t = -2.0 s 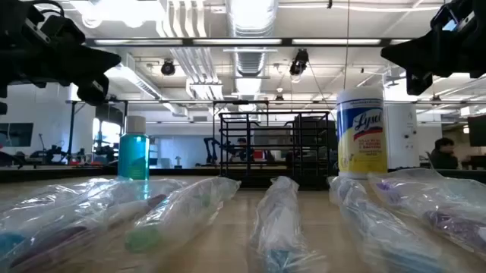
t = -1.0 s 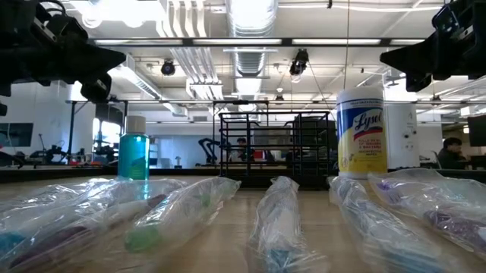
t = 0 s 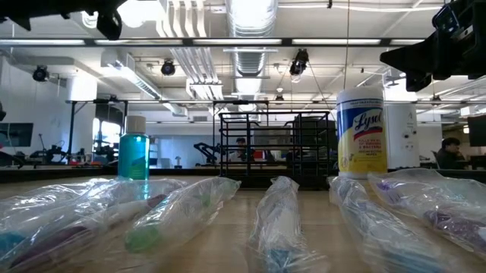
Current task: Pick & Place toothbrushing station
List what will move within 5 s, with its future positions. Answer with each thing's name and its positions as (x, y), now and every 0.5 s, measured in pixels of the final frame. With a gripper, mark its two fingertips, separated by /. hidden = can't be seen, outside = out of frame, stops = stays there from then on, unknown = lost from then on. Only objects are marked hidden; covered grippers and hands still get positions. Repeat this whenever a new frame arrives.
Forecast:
robot's left gripper: outside (180, 4)/(180, 3) (189, 14)/(189, 14) (187, 14)/(187, 14) (164, 40)/(164, 40) (159, 64)/(159, 63) (153, 70)/(154, 66) (144, 78)/(153, 60) (130, 101)/(138, 91) (132, 111)/(139, 102) (136, 123)/(145, 117)

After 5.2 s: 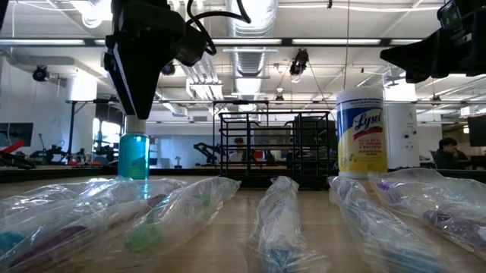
blue mouthwash bottle: (134, 152) (134, 152) (134, 152) (134, 152) (133, 151) (152, 94) (158, 67) (159, 51) (162, 54) (162, 58) (172, 48)
robot's left gripper: (138, 125)/(146, 121) (133, 131)/(141, 128) (131, 136)/(137, 134) (134, 135)/(140, 132) (139, 134)/(140, 132) (154, 75)/(154, 68) (153, 19)/(151, 10) (143, 34)/(142, 24) (150, 46)/(147, 36) (143, 64)/(140, 53) (157, 41)/(157, 32)

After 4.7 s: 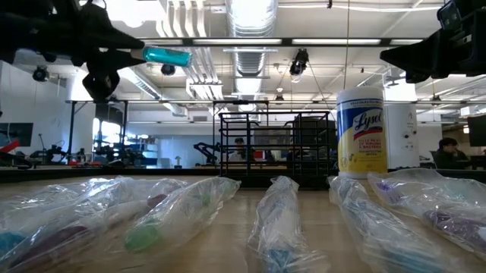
blue mouthwash bottle: (162, 55) (194, 45) (247, 38) (260, 63) (262, 89) (267, 103) (267, 118) (267, 132) (266, 141) (264, 145) (266, 147)
robot's left gripper: (146, 55)/(143, 44) (180, 20)/(180, 13) (237, 25)/(236, 20) (257, 46)/(256, 42) (256, 72)/(254, 69) (263, 84)/(261, 82) (261, 101)/(259, 99) (260, 115)/(257, 114) (263, 121)/(260, 121) (262, 125)/(260, 125) (263, 130)/(261, 129)

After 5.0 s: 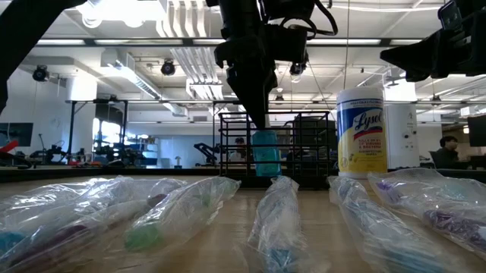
robot's left gripper: (263, 130)/(261, 129) (267, 125)/(264, 124) (260, 105)/(256, 102) (221, 32)/(218, 27) (152, 50)/(152, 50) (143, 79)/(143, 79) (142, 83)/(141, 82) (141, 84)/(141, 83) (141, 86)/(141, 86) (139, 97)/(138, 96) (139, 97)/(138, 96)
robot's right gripper: (380, 55)/(380, 55) (380, 56)/(380, 56) (380, 56)/(380, 56) (381, 56)/(380, 56) (381, 51)/(381, 51) (381, 51)/(381, 51) (380, 30)/(380, 30) (411, 36)/(410, 36) (464, 17)/(464, 17) outside outside

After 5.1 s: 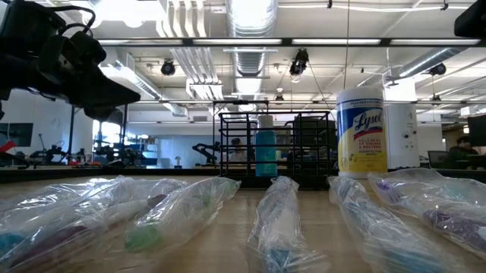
blue mouthwash bottle: hidden hidden hidden hidden hidden (411, 21) (405, 32) (398, 45) (376, 16) (331, 0) (303, 42)
robot's right gripper: outside outside outside outside outside (432, 7)/(422, 17) (426, 15)/(416, 26) (418, 32)/(411, 41) (394, 1)/(390, 8) outside (308, 26)/(304, 31)

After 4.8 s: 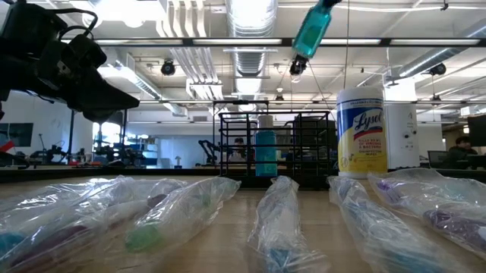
blue mouthwash bottle: (314, 27) (286, 65) (280, 83) (280, 86) (281, 86) (282, 84) (284, 97) (285, 119) (285, 136) (284, 143) (285, 147)
robot's right gripper: (325, 10)/(321, 14) (296, 45)/(291, 49) (288, 61)/(282, 65) (288, 68)/(282, 71) (289, 66)/(283, 69) (290, 58)/(284, 61) (294, 76)/(287, 79) (293, 97)/(287, 99) (292, 112)/(286, 114) (290, 116)/(284, 117) (290, 123)/(284, 124)

